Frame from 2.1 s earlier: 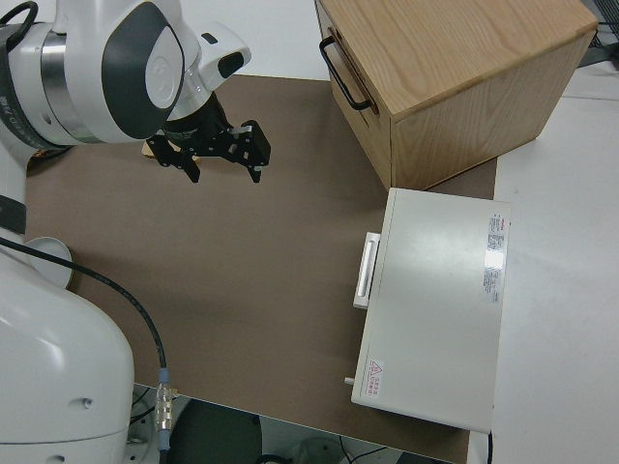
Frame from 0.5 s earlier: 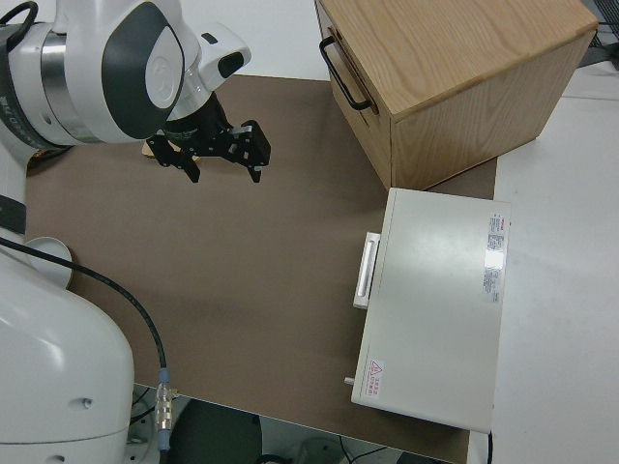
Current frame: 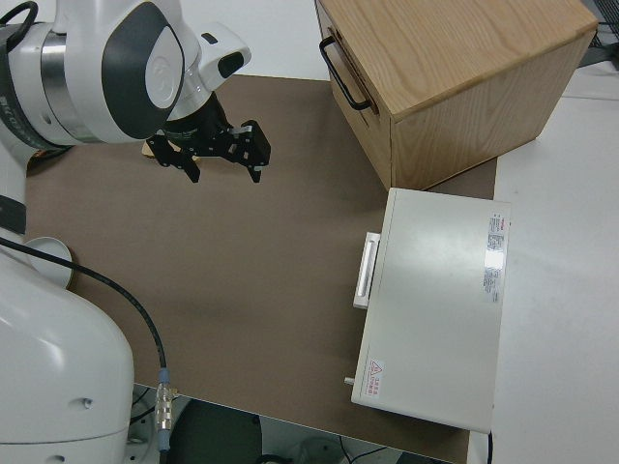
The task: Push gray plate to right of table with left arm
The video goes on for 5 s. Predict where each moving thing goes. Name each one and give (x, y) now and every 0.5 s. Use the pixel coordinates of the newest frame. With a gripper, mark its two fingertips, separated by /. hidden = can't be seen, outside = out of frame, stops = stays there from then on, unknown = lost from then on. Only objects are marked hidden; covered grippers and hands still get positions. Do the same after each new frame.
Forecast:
gray plate: (39, 272) (39, 272) (39, 272) (39, 272) (37, 271) (38, 270) (51, 268) (68, 265) (84, 262) (112, 265) (139, 267)
left gripper: outside outside outside outside outside (6, 257)/(5, 261) (20, 255)/(19, 260) (38, 253)/(36, 258) (55, 251)/(53, 256) (85, 258)/(83, 263) (114, 264)/(112, 270)

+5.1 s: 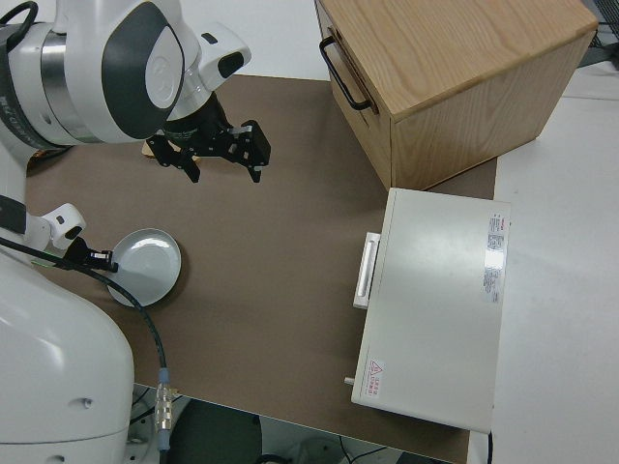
gray plate: (143, 268) (172, 274) (190, 274) (207, 274) (215, 274) stops
left gripper: (118, 265)/(116, 271) (145, 271)/(143, 278) (162, 272)/(160, 279) (178, 273)/(176, 279) (189, 274)/(187, 279) (196, 274)/(194, 279) (202, 272)/(201, 278) (195, 264)/(194, 269) (180, 252)/(178, 258) (139, 233)/(136, 238) (82, 208)/(78, 214)

